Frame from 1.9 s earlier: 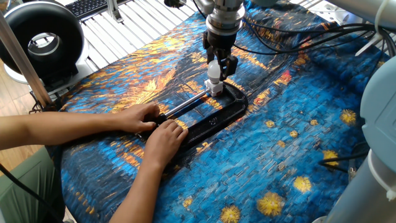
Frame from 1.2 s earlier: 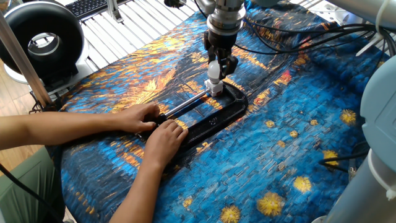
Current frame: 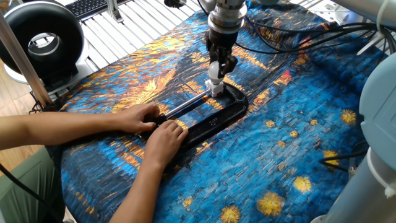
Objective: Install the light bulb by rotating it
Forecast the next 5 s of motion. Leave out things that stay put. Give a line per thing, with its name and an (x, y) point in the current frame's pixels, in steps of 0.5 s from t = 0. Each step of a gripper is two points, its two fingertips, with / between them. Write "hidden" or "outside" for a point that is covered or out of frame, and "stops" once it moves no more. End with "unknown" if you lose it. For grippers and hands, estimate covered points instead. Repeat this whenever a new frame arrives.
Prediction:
gripper: (220, 77)/(214, 68) (218, 77)/(213, 69) (218, 76)/(213, 69) (215, 74)/(213, 67) (216, 71)/(215, 65) (213, 68)/(214, 64) (214, 65)/(215, 63) (213, 71)/(221, 56) (218, 77)/(227, 60) (222, 75)/(227, 58) (223, 61)/(224, 45)

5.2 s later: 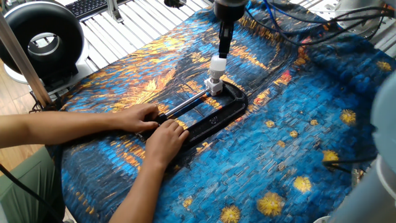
gripper: (223, 58)/(225, 41) (222, 57)/(224, 39) (213, 56)/(212, 39) (216, 58)/(213, 41) (218, 66)/(217, 52) (219, 70)/(220, 58) (222, 68)/(224, 56) (220, 69)/(222, 57) (218, 71)/(220, 61) stops

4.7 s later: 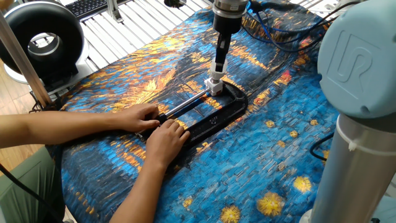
gripper: (218, 72)/(220, 63) (215, 70)/(218, 62) (210, 69)/(215, 61) (208, 68)/(213, 61) (210, 68)/(215, 62) (210, 68)/(216, 62) (209, 68)/(215, 62) (212, 70)/(218, 64) (214, 70)/(220, 64) (213, 72)/(221, 64) (211, 72)/(220, 62)

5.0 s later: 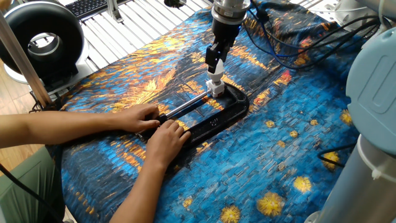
gripper: (211, 72)/(220, 62) (211, 73)/(219, 63) (210, 73)/(216, 61) (215, 73)/(217, 61) (217, 75)/(217, 62) (216, 77)/(216, 65) (216, 75)/(213, 63) (215, 73)/(211, 61) (211, 75)/(208, 63) (210, 75)/(208, 66) (211, 71)/(211, 66)

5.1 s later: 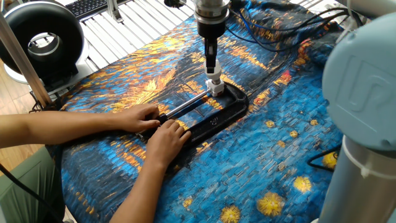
gripper: (211, 71)/(211, 65) (207, 68)/(209, 63) (210, 68)/(212, 62) (215, 68)/(218, 62) (215, 66)/(219, 61) (208, 65)/(212, 60) (207, 64)/(211, 59) (210, 64)/(213, 60) (213, 66)/(216, 61) (217, 66)/(220, 62) (218, 67)/(221, 63)

